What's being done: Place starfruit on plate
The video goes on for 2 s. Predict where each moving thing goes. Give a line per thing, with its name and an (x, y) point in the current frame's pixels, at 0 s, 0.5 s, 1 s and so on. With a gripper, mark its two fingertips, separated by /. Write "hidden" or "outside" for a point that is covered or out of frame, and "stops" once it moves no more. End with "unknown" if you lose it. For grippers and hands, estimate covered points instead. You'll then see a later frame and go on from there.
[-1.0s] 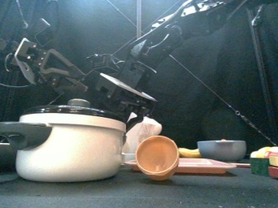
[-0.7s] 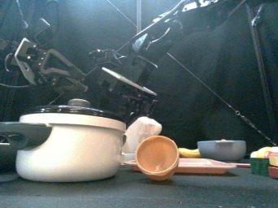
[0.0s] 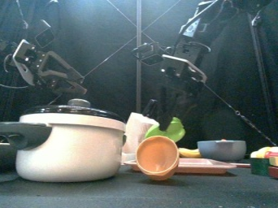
green toy starfruit: (166, 132) (180, 144) (183, 152) stops
robot's right gripper: (153, 124)/(166, 124) (168, 138)/(179, 136) (167, 139)/(179, 137) (165, 136)/(178, 134) (154, 88)/(171, 98)

